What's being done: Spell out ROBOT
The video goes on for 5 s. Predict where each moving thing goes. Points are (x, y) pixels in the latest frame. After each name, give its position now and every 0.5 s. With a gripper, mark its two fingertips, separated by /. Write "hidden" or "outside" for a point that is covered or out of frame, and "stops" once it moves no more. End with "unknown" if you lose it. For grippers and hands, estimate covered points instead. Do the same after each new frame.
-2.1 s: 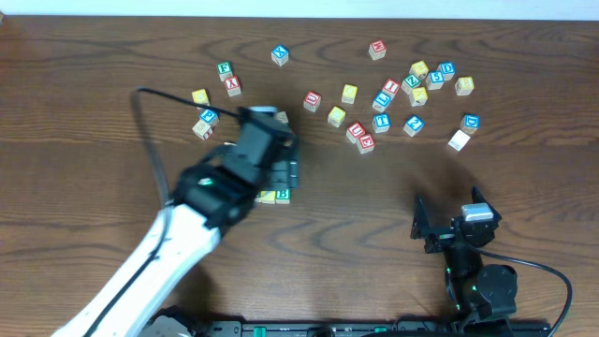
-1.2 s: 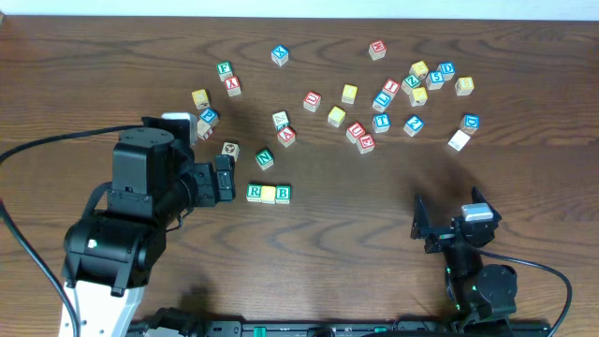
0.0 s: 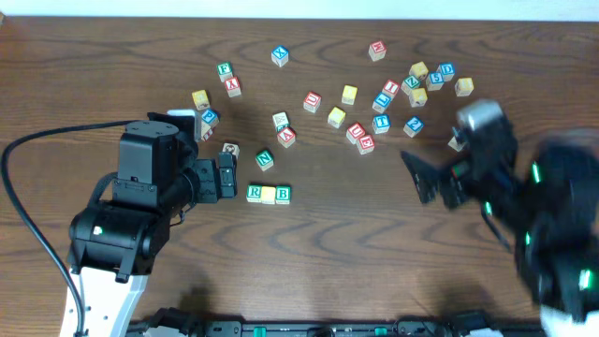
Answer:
robot's right gripper: (405, 151)/(459, 120) (365, 89)/(409, 68) (315, 67)/(361, 60) (324, 80)/(360, 92) (336, 80)/(370, 95) (334, 82)/(368, 97) (337, 82)/(366, 95) (339, 82)/(369, 96) (346, 89)/(362, 96) (350, 91)/(358, 94) (356, 80)/(364, 82)

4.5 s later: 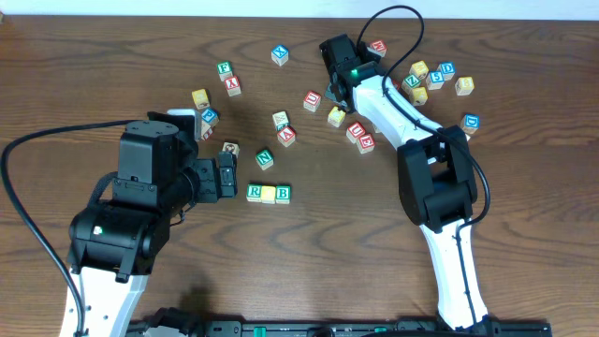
robot's right gripper: (350, 91)/(358, 94) (355, 83)/(363, 85) (367, 85)/(377, 87) (331, 132)/(340, 132) (322, 188)/(331, 189) (316, 195)/(324, 195) (306, 195)/(314, 195) (301, 193)/(310, 193) (303, 194)/(311, 194) (301, 193)/(311, 193) (298, 193)/(314, 193)

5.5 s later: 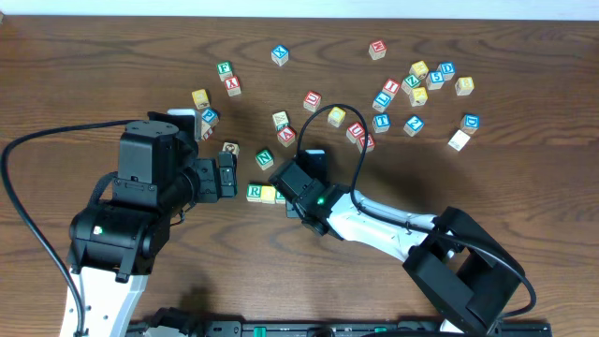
robot's right gripper: (298, 194)/(315, 194) (297, 190)/(316, 189) (322, 183)/(325, 183) (329, 191)/(329, 191) (323, 194)/(323, 194) (316, 196)/(316, 196) (312, 195)/(313, 195) (308, 194)/(309, 193) (308, 196)/(308, 196) (326, 192)/(327, 192) (338, 166)/(363, 164)

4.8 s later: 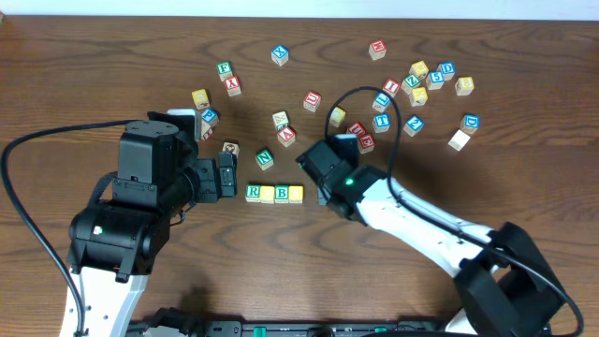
robot's right gripper: (337, 182)/(350, 181) (351, 116)/(382, 115) (372, 101)/(410, 98) (377, 115)/(408, 113) (374, 125)/(399, 122) (374, 122)/(396, 120) (375, 124)/(391, 122) (379, 123)/(387, 122) (384, 118)/(392, 118) (357, 122)/(367, 120) (320, 184)/(329, 183)

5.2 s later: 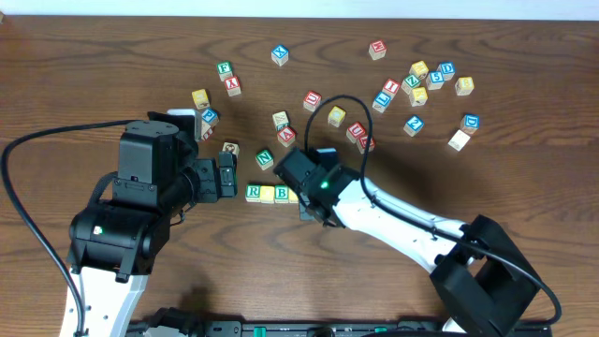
robot's right gripper: (321, 201)/(330, 200) (320, 201)/(329, 201) (317, 199)/(326, 199) (313, 195)/(322, 195) stops

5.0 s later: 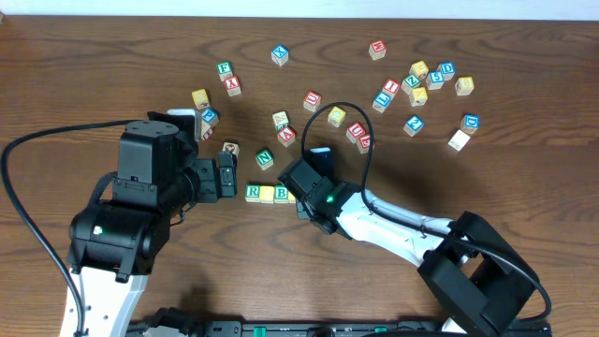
robot's right gripper: (311, 194)/(324, 192) (314, 193)/(322, 192) (313, 190)/(322, 189) (310, 190)/(326, 188) (310, 189)/(327, 188) (314, 181)/(332, 180) (352, 188)/(352, 188) (345, 210)/(345, 210) (332, 204)/(332, 204) (330, 210)/(330, 210) (324, 208)/(324, 208)

